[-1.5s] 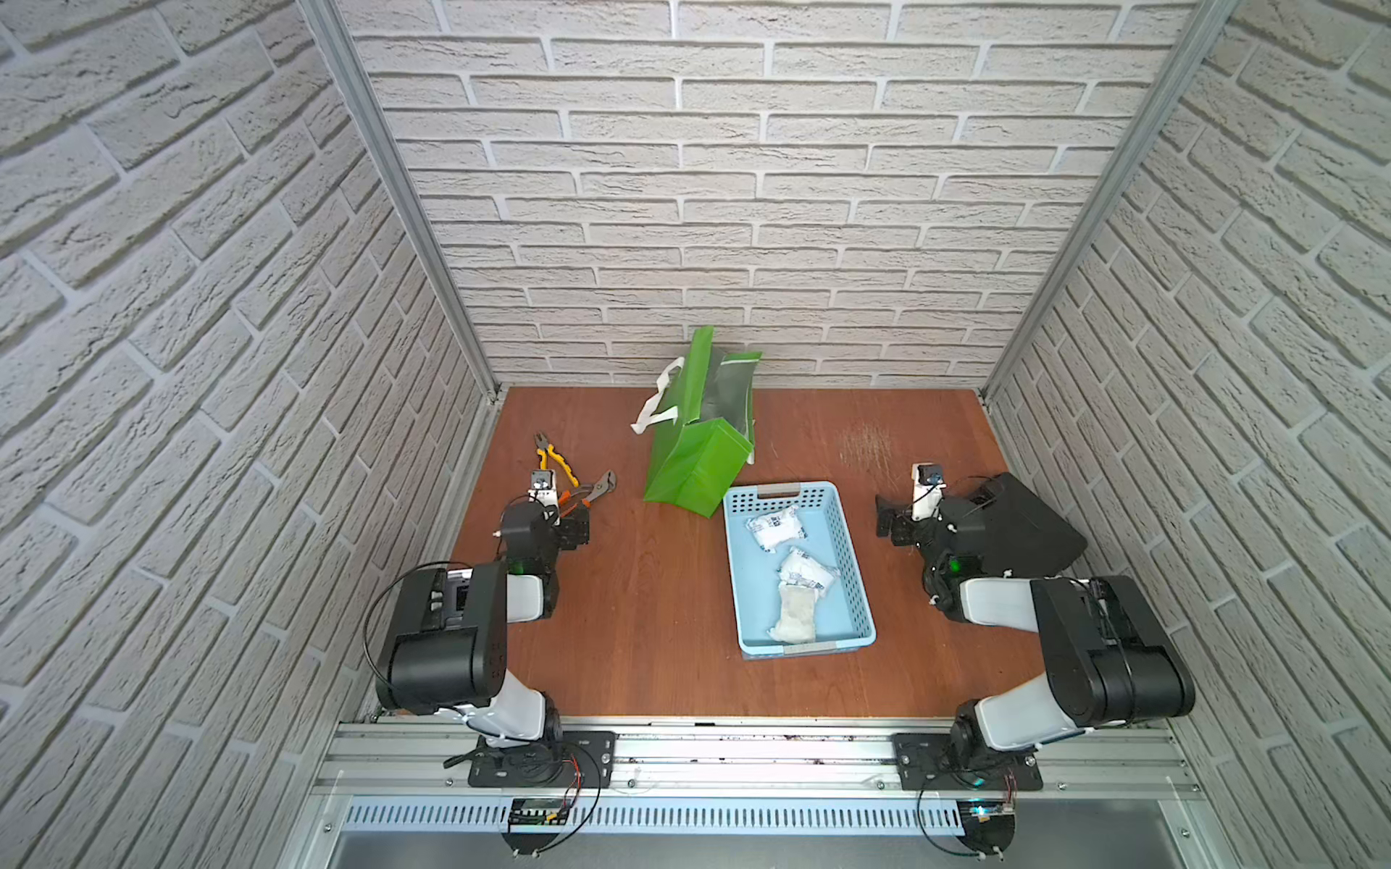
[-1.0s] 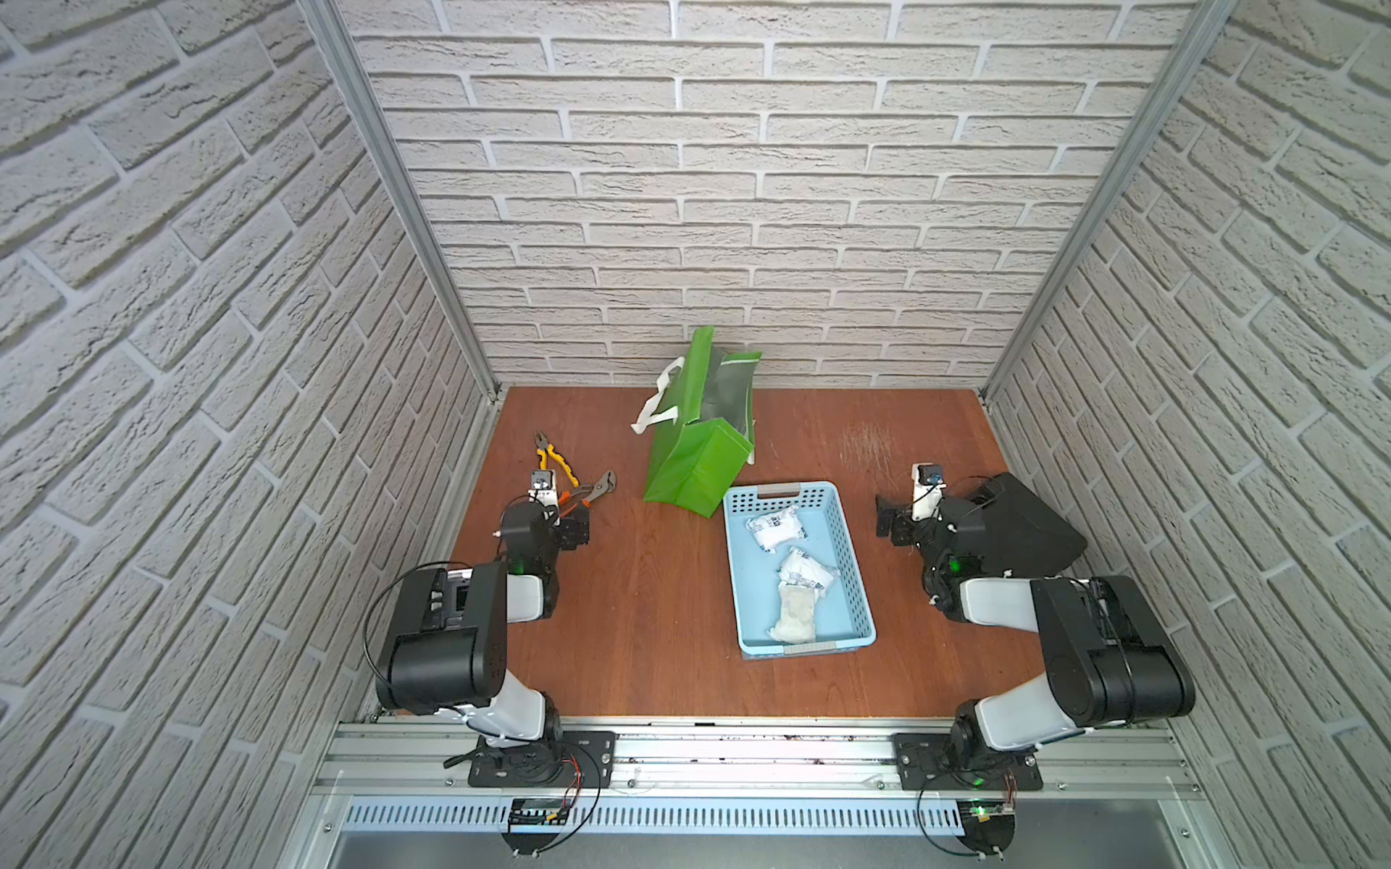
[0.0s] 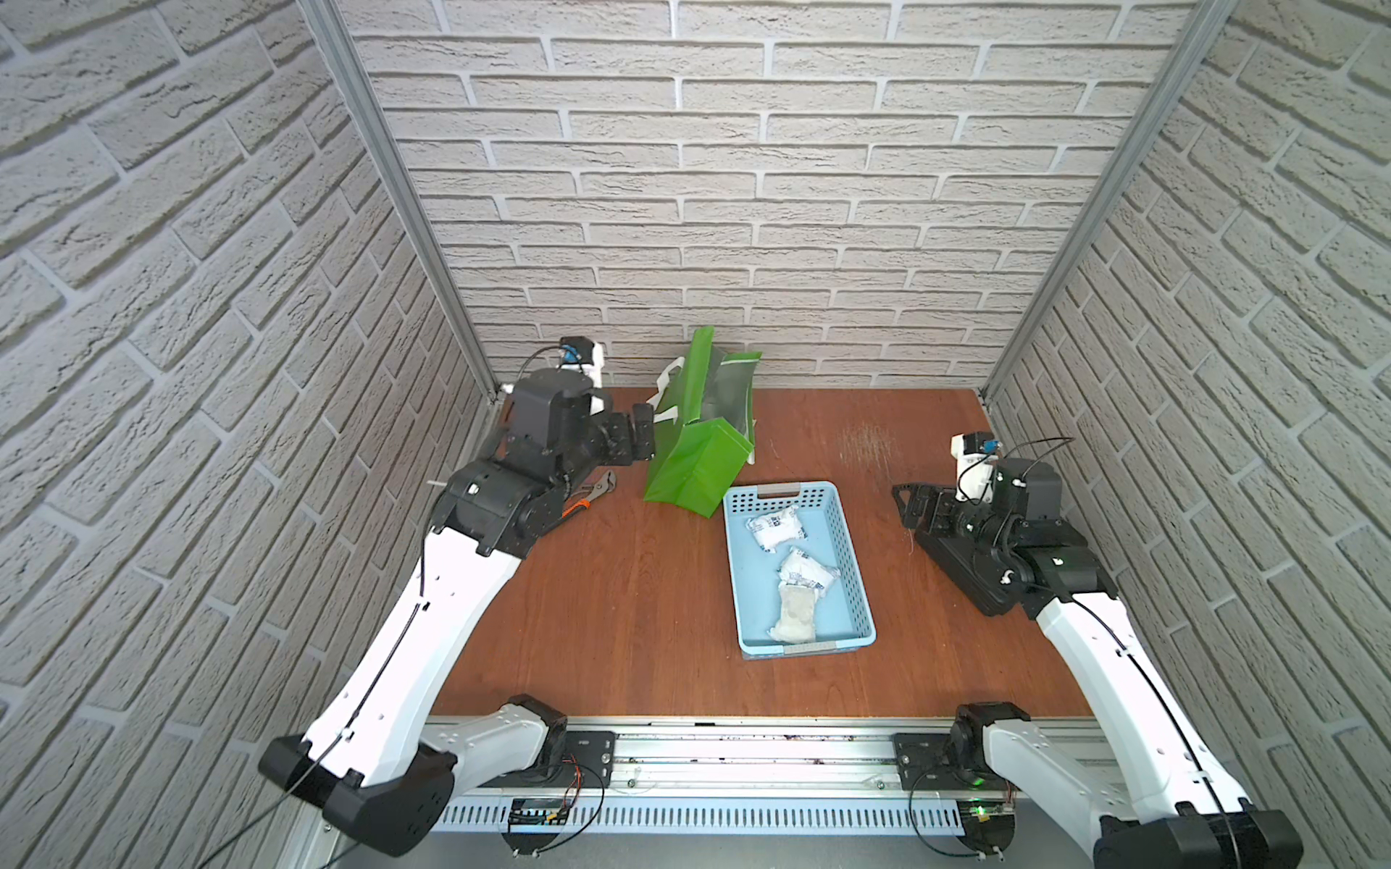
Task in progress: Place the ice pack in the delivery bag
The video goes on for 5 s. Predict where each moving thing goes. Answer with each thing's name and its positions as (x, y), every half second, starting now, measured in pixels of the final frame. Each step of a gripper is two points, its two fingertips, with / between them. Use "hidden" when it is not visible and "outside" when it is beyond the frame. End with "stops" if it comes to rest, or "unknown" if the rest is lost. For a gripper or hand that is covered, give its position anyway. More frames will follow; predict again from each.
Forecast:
green insulated delivery bag: (702, 428) (696, 430) (690, 433) (685, 437) (688, 444) (678, 457) (695, 473) (707, 480) (696, 483) (684, 485) (681, 486)
light blue plastic basket: (798, 567) (798, 567) (798, 567) (798, 567) (807, 559) (831, 538) (840, 531) stops
white ice pack: (806, 574) (806, 574) (806, 574) (806, 574) (815, 565) (837, 543) (846, 535) (848, 534) (853, 534) (842, 511) (810, 451)
beige ice pack: (796, 613) (796, 613) (796, 613) (796, 613) (805, 603) (830, 580) stops
white ice pack: (776, 528) (776, 528) (776, 528) (776, 528) (785, 521) (807, 502) (818, 496) stops
robot's left gripper: (587, 411)/(652, 411) (669, 358)/(727, 375) (659, 371)/(691, 384) (664, 391)/(666, 392) (653, 390)/(656, 391) (642, 406)/(645, 407) (655, 428)/(658, 427) (682, 438)/(684, 437) (658, 449)/(659, 448) (638, 460)/(640, 458) (635, 464)/(636, 463)
robot's right gripper: (895, 489)/(946, 494) (874, 537)/(919, 544) (863, 552)/(904, 557) (850, 557)/(886, 559) (850, 542)/(860, 542) (872, 519)/(876, 518) (881, 502)/(908, 501) (846, 530)/(885, 519) (834, 546)/(868, 529) (841, 544)/(859, 535) (831, 492)/(852, 485)

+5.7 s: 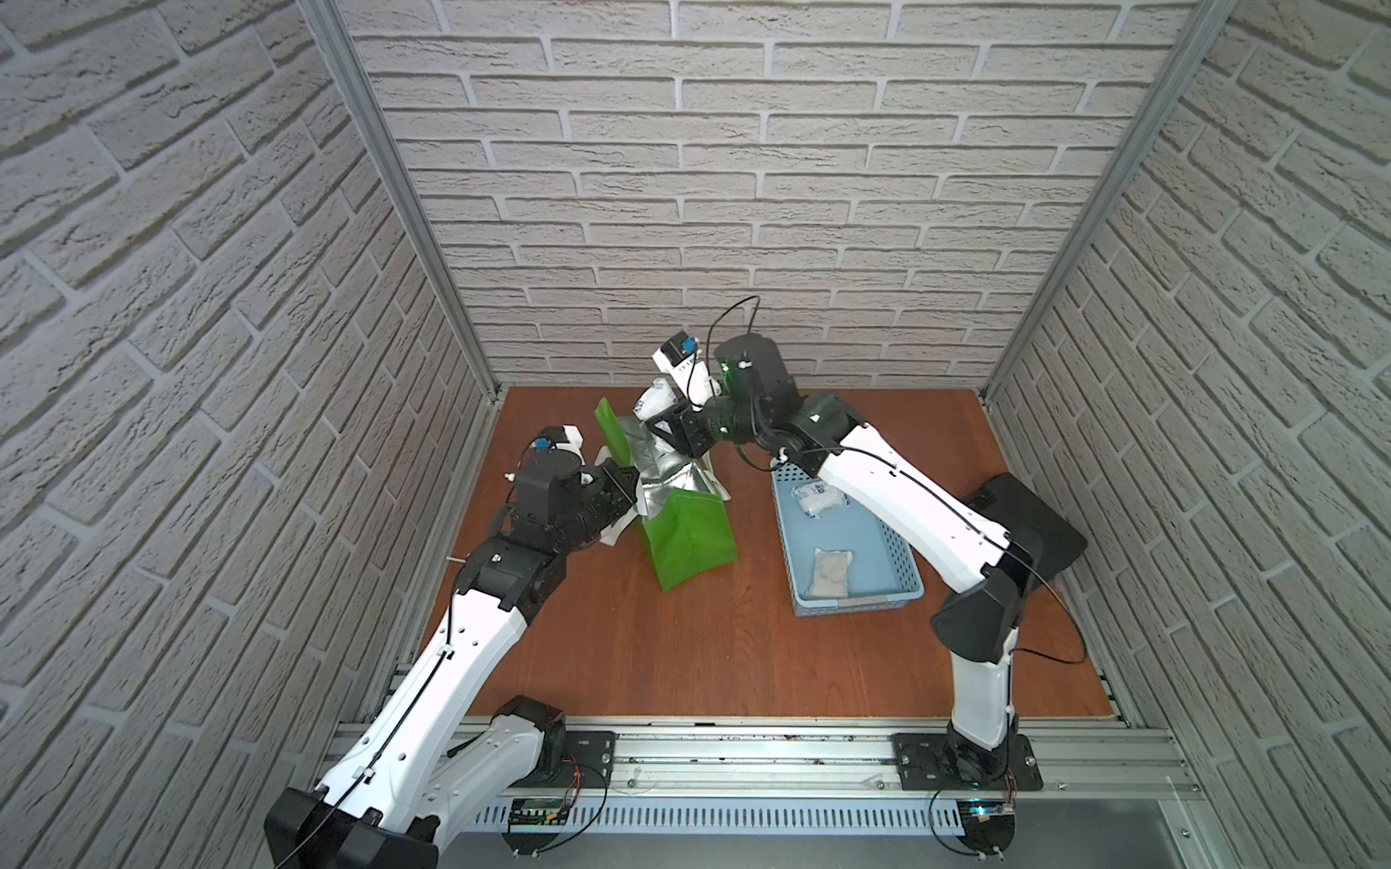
white ice pack: (656, 408) (646, 443) hidden hidden hidden hidden hidden hidden hidden hidden hidden
beige ice pack: (828, 574) (828, 574) (828, 574) (828, 574) (830, 574) (832, 576) (801, 490) (718, 426) (648, 419) hidden hidden
robot's right gripper: (652, 421)/(671, 407) (635, 441)/(662, 421) (717, 418)/(757, 390) (808, 528)/(852, 506) (813, 568)/(858, 564) (818, 568)/(846, 568) (809, 501)/(839, 501) (687, 400)/(716, 391) (632, 449)/(658, 433) (666, 481)/(692, 463) (673, 460)/(713, 432)

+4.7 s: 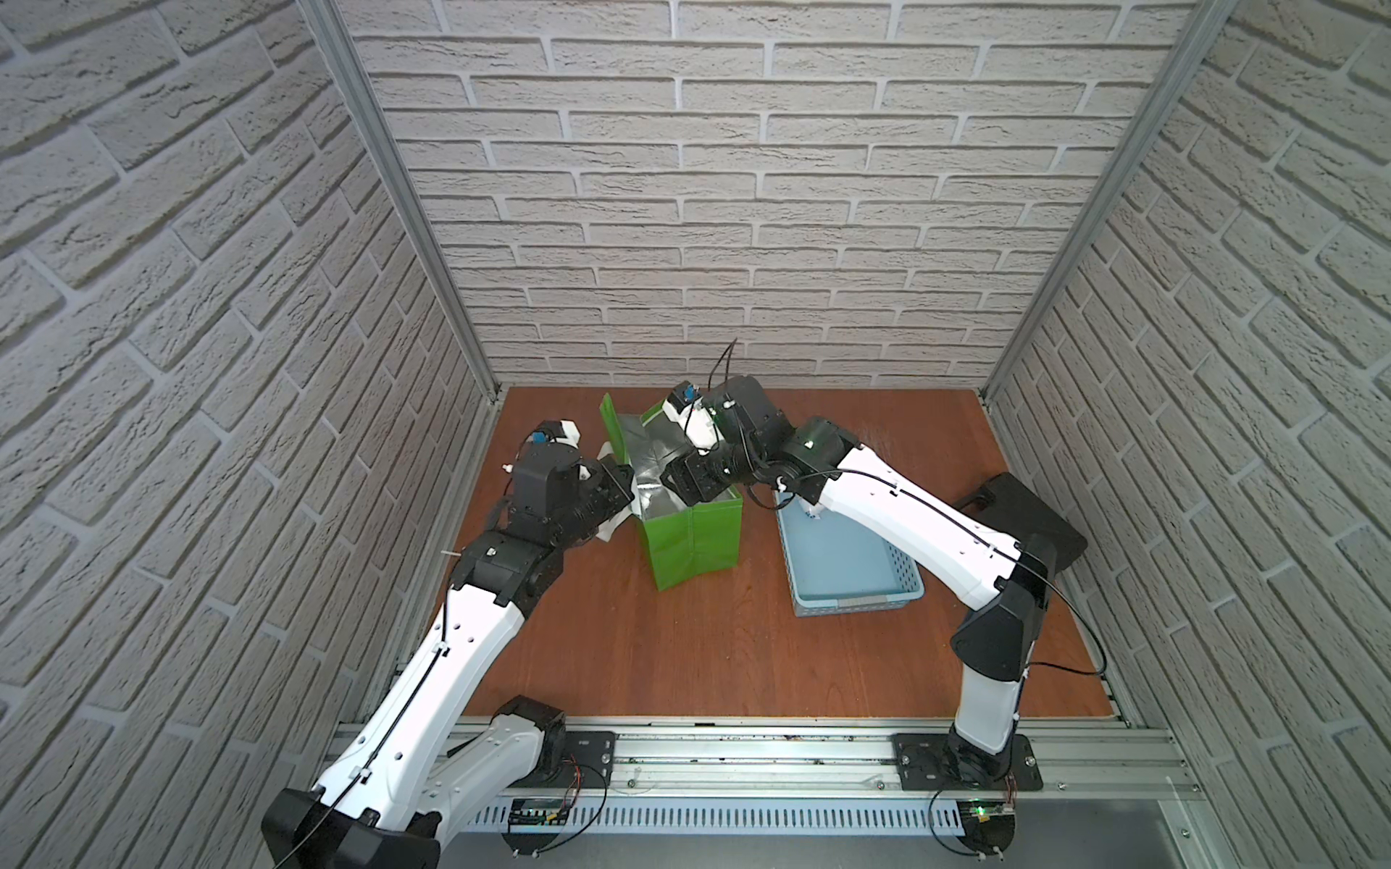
white ice pack: (819, 495) (819, 495) (819, 495) (819, 497) (816, 499) (820, 512) (807, 452) hidden hidden hidden hidden
robot's left gripper: (629, 471)/(631, 470) (628, 471)/(630, 469) (624, 473)/(625, 471) (622, 474)/(625, 473) (622, 476)/(624, 474) (622, 477)/(625, 475) (629, 474)/(631, 473) (636, 472)/(638, 471) (637, 472)/(639, 471) (637, 475)/(639, 474) (624, 478)/(670, 461)
robot's right gripper: (664, 479)/(698, 455) (705, 438)/(747, 414) (795, 468)/(841, 466) (808, 481)/(850, 499) (803, 484)/(839, 504) (813, 500)/(838, 513) (809, 465)/(837, 475) (686, 416)/(716, 412) (655, 463)/(692, 451) (699, 436)/(750, 414) (765, 460)/(818, 435)

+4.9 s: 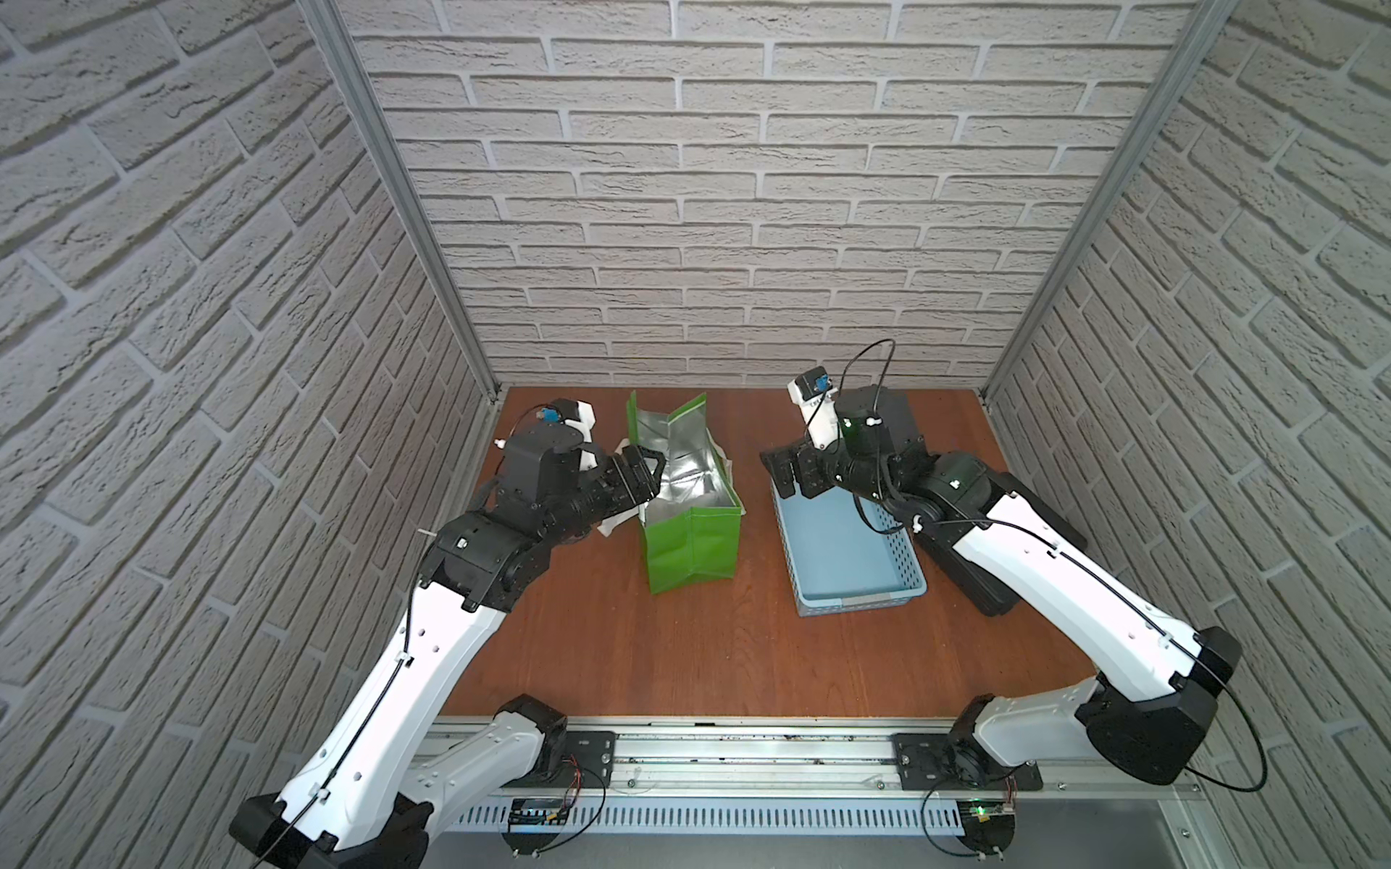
robot's left gripper: (620, 478)/(663, 459) (625, 495)/(665, 487) (635, 499)/(650, 495) (637, 494)/(642, 493) (645, 493)/(647, 491) stops
robot's right gripper: (763, 455)/(816, 430) (772, 462)/(825, 438) (775, 463)/(827, 436) (758, 514)/(781, 463) (717, 524)/(715, 490) (680, 526)/(675, 505) (672, 521)/(668, 503) (667, 527)/(663, 512) (662, 523)/(660, 512) stops

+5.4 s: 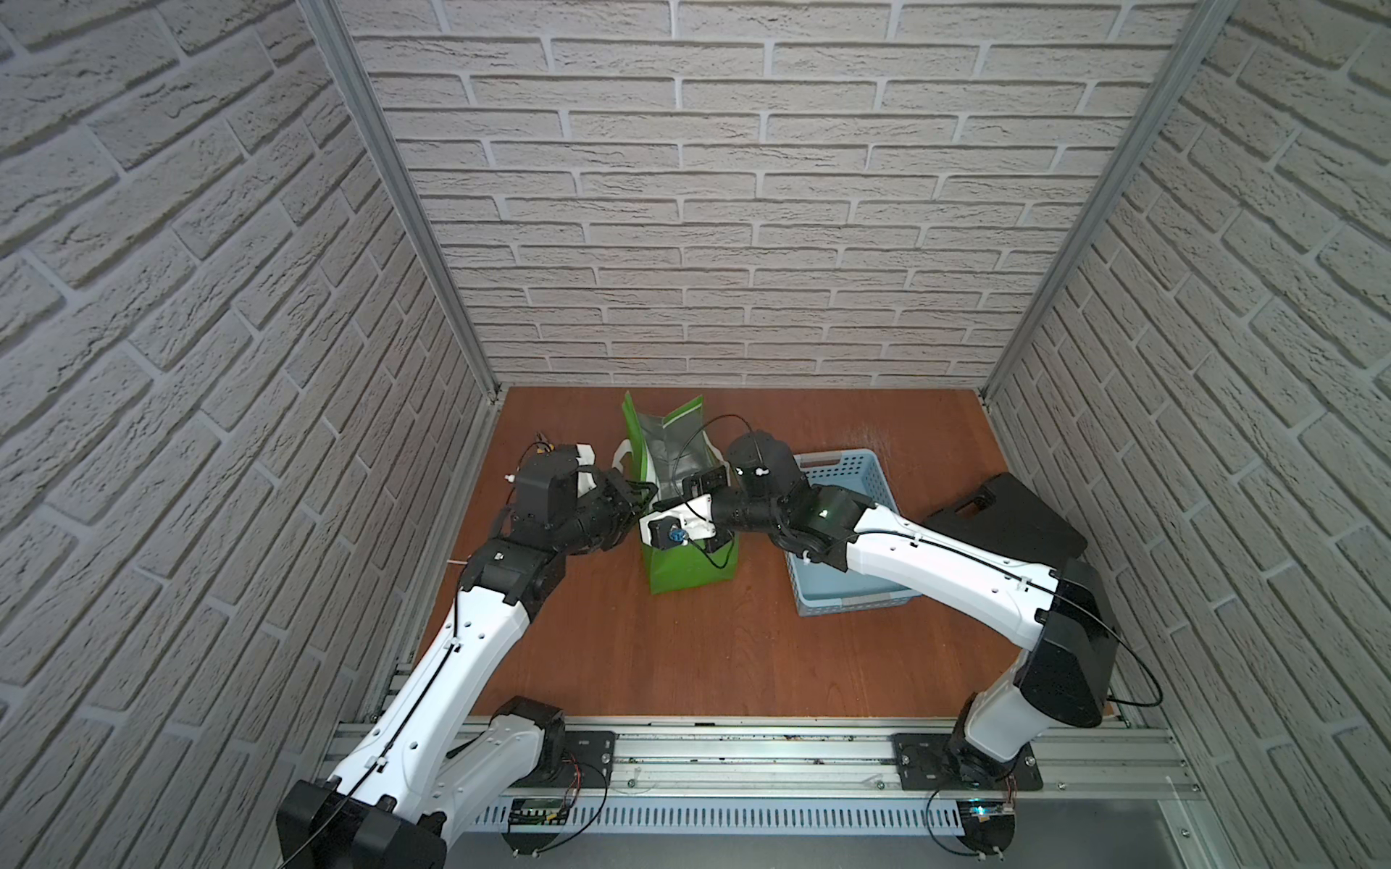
green insulated delivery bag: (682, 495) (682, 495) (685, 494) (687, 493) (687, 493) (687, 493) (687, 493) (687, 493) (687, 493) (682, 492) (640, 500)
white adhesive backing strip: hidden hidden (646, 441) (677, 406) (782, 384) (906, 431) (919, 474) (903, 490) (905, 503) stops
robot's left gripper: (655, 491)/(656, 488) (650, 491)/(654, 485) (607, 494)/(630, 457) (557, 521)/(595, 485) (527, 550)/(574, 514) (519, 547)/(568, 510) (525, 543)/(575, 510) (556, 542)/(604, 531) (614, 551)/(658, 564) (640, 524)/(655, 530) (590, 517)/(593, 518)
robot's right gripper: (656, 508)/(656, 506) (656, 505)/(656, 502) (650, 479)/(650, 477) (695, 374)/(696, 372) (829, 341)/(830, 339) (982, 414)/(984, 412) (943, 459)/(944, 458) (908, 466)/(939, 457) (856, 461)/(885, 445) (802, 485)/(821, 462) (753, 460)/(765, 428)

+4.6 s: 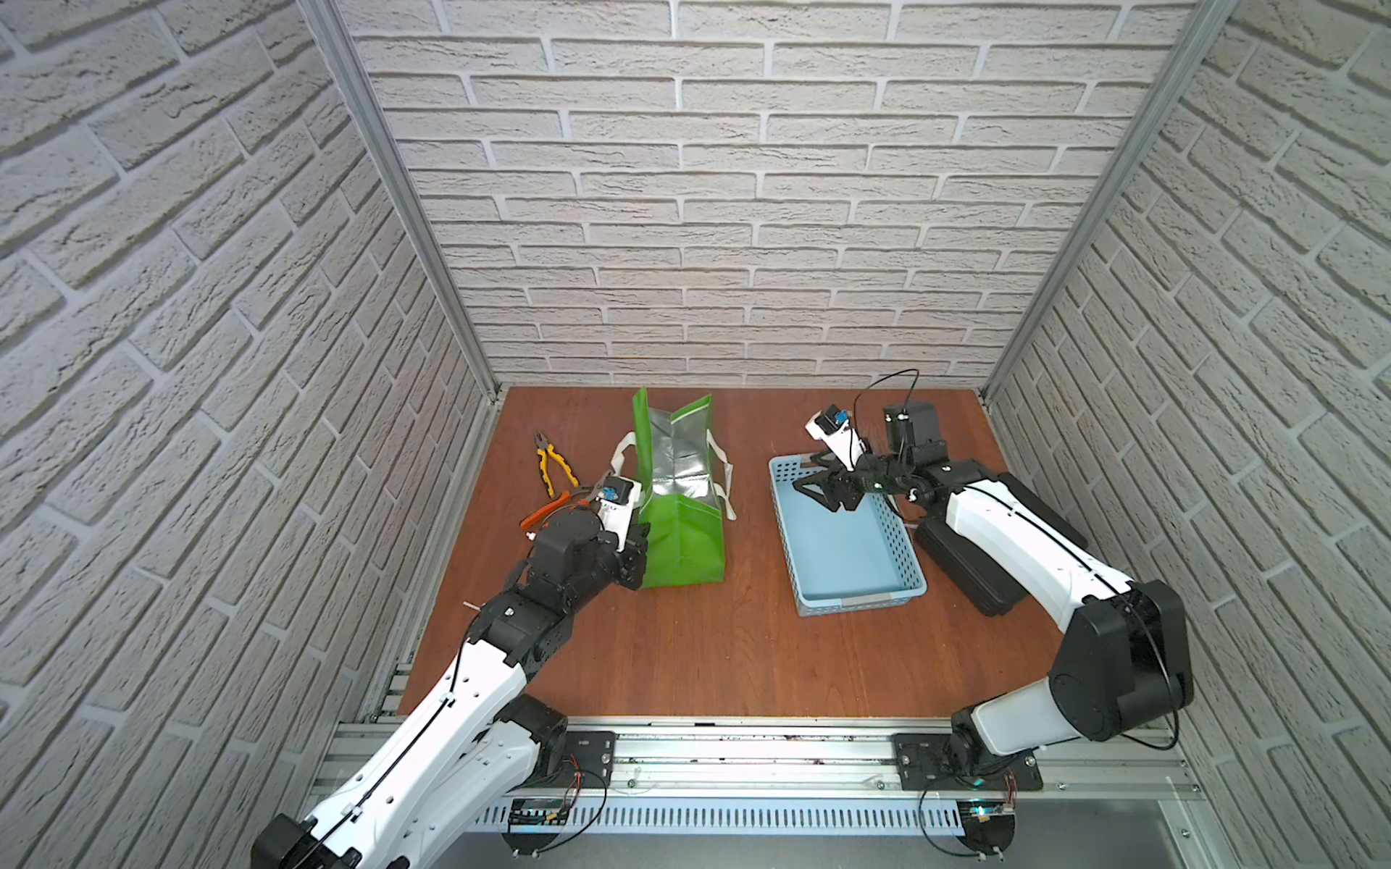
green insulated delivery bag: (680, 491) (630, 502) (628, 501) (629, 500) (681, 499) (727, 498) (730, 498) (730, 498) (726, 499) stops
light blue plastic basket: (845, 530) (845, 530) (845, 530) (845, 530) (858, 531) (871, 532) stops
robot's left gripper: (644, 525)/(648, 527) (582, 517)/(584, 518) (578, 512)/(580, 512) (579, 512)/(581, 512) (628, 500)/(630, 500) (653, 468)/(665, 475) (607, 463)/(643, 483) (660, 452)/(682, 470) (664, 460)/(686, 480) (663, 470)/(688, 490) (674, 480)/(686, 489)
robot's right gripper: (794, 485)/(811, 461) (741, 452)/(752, 419) (681, 465)/(685, 431) (678, 457)/(678, 456) (753, 470)/(753, 469) (799, 474)/(807, 463) (828, 468)/(851, 442) (755, 546)/(761, 532) (708, 526)/(712, 515) (698, 512)/(701, 501) (692, 502)/(695, 490)

